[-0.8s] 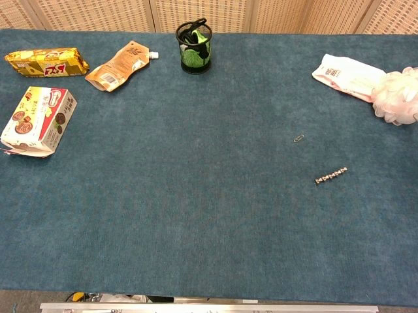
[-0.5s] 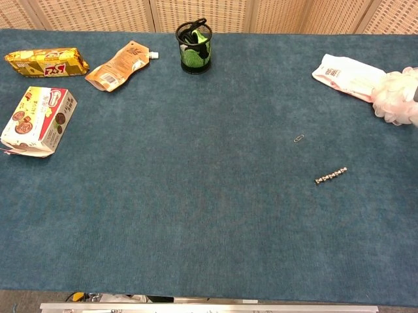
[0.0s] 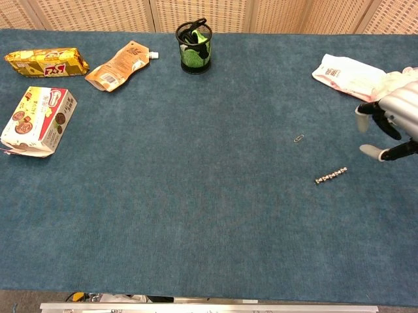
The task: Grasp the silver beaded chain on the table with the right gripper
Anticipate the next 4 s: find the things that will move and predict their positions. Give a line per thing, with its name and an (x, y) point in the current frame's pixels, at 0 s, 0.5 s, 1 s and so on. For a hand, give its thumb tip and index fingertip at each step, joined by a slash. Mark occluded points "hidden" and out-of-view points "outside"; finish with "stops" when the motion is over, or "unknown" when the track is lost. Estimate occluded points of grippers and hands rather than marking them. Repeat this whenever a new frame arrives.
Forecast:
silver beaded chain: (331, 175) (331, 175) (331, 175) (331, 176) (334, 178) (334, 178) (333, 178) (334, 172) (335, 166)
right robot hand: (362, 148)/(362, 130) (350, 172)/(350, 157) (345, 177)/(345, 163) (341, 181)/(342, 167) (343, 184)/(346, 172) (342, 182)/(347, 173) (342, 182)/(346, 173) (341, 179)/(348, 171) (340, 176)/(349, 170)

